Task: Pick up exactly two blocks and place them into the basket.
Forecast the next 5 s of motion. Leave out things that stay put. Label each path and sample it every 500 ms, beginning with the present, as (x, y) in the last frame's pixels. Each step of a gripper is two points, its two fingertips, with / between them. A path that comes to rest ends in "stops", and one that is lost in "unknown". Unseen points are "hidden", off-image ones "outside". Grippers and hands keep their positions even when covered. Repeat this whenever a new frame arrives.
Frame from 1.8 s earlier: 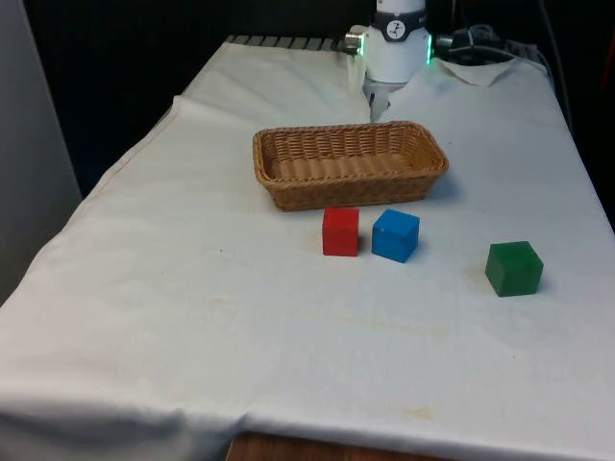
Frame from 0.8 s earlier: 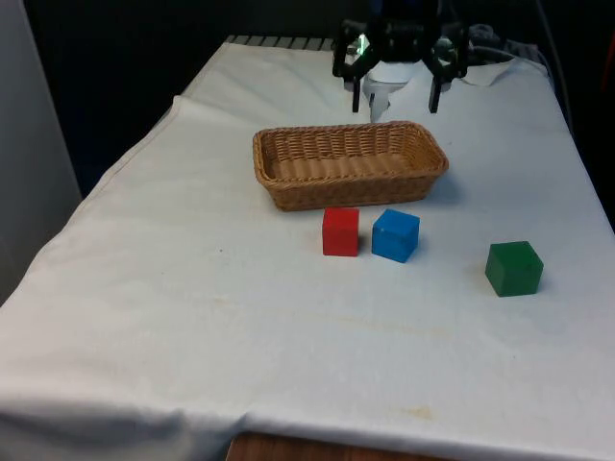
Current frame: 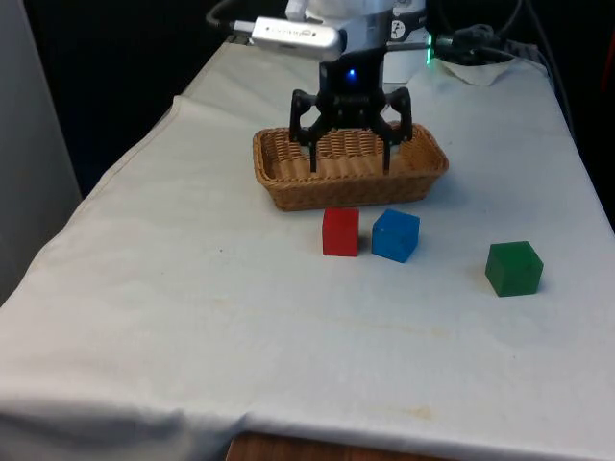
red block: (340, 231) (340, 231) (340, 231) (339, 231) (338, 231) (337, 231) (329, 226) (330, 203) (330, 164) (332, 134) (335, 134)
black two-finger gripper: (313, 172)/(386, 173) (313, 191)/(383, 191) (306, 205)/(375, 208) (304, 216)/(368, 219) (303, 226)/(363, 229) (303, 237)/(358, 239) (309, 237)/(349, 240) (309, 214)/(351, 216) (310, 175)/(352, 176) (313, 146)/(354, 146) (316, 145)/(356, 146)

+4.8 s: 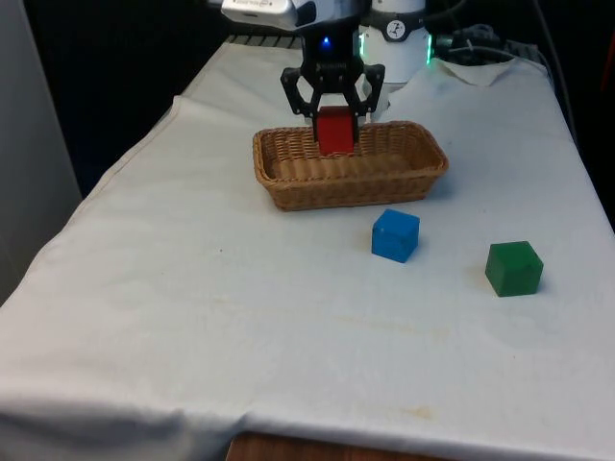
red block: (335, 130) (335, 142) (332, 163) (332, 170) stops
black two-finger gripper: (316, 141)/(357, 141) (317, 152)/(356, 152) (312, 157)/(357, 158) (309, 149)/(364, 149) (309, 135)/(372, 136) (323, 130)/(390, 131) (342, 137)/(413, 140) (353, 168)/(425, 172) (357, 183)/(426, 189) (370, 203)/(440, 208) (371, 218)/(441, 225)

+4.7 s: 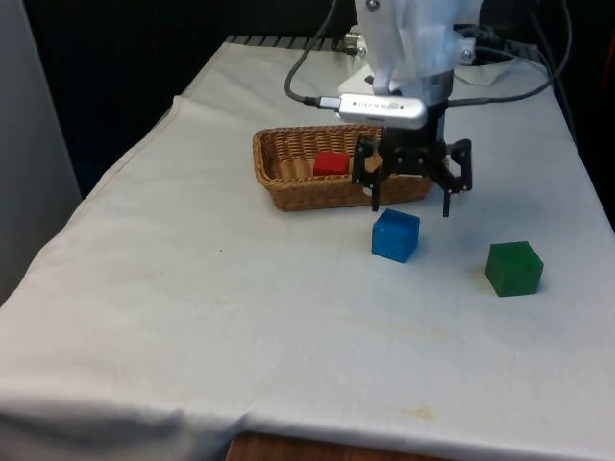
blue block: (395, 235) (395, 235) (396, 236) (399, 237) (400, 205) (398, 162) (401, 127) (403, 115) (402, 123) (399, 135) (396, 148)
black two-finger gripper: (375, 210)/(446, 216) (368, 223)/(437, 231) (370, 234)/(428, 242) (378, 243)/(420, 249) (378, 211)/(421, 216) (376, 170)/(420, 173) (379, 136)/(423, 138) (381, 124)/(423, 124) (381, 130)/(422, 130) (376, 141)/(421, 142) (371, 152)/(420, 153)

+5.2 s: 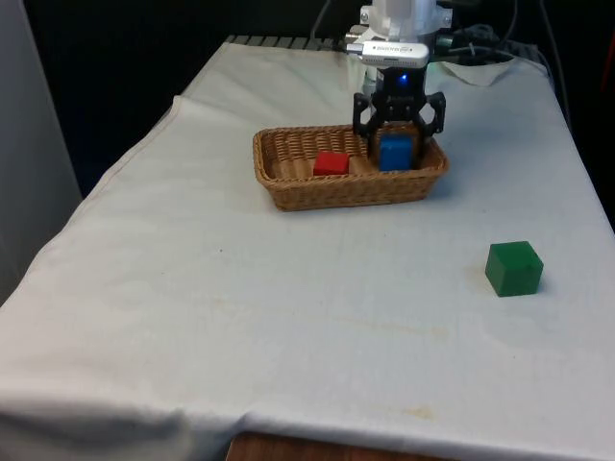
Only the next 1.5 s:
black two-finger gripper: (369, 157)/(420, 158) (367, 143)/(423, 142) (364, 129)/(426, 127) (362, 118)/(429, 115)

